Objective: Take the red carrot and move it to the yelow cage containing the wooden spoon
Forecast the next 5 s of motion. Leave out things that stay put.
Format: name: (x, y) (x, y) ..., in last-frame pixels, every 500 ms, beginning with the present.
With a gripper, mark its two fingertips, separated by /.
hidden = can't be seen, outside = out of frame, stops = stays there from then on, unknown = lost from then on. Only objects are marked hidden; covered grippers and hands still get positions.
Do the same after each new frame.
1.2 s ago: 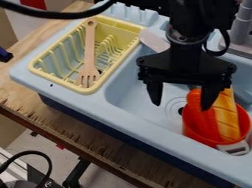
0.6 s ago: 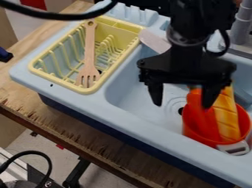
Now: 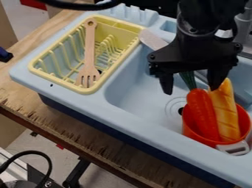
red toy carrot: (202, 110) (202, 109) (204, 109) (201, 108) (196, 97) (181, 81) (152, 62) (109, 43) (98, 47) (102, 58) (106, 61)
toy bread loaf: (225, 110) (225, 110) (227, 110) (224, 110) (219, 112) (211, 114) (207, 115) stops
orange pot with grey handles: (216, 124) (216, 124) (217, 124) (215, 123) (214, 124) (211, 124) stops
black robot gripper: (169, 94)/(213, 90) (170, 92)/(211, 87) (178, 93)/(210, 88) (185, 90)/(204, 87) (181, 75)/(198, 72) (167, 57)/(185, 54) (142, 38)/(160, 35) (105, 20)/(120, 19) (93, 27)/(107, 27) (97, 43)/(112, 43) (96, 44)/(120, 42)

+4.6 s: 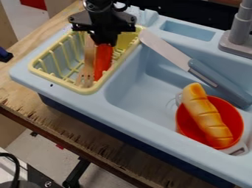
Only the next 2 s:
red toy carrot: (103, 60) (106, 62) (109, 63) stops
slotted wooden spoon: (88, 59) (90, 62) (91, 65) stops
black robot gripper: (98, 46)/(113, 46) (95, 43)/(122, 42) (96, 36)/(131, 33) (112, 44)/(150, 45) (122, 48)/(161, 51)

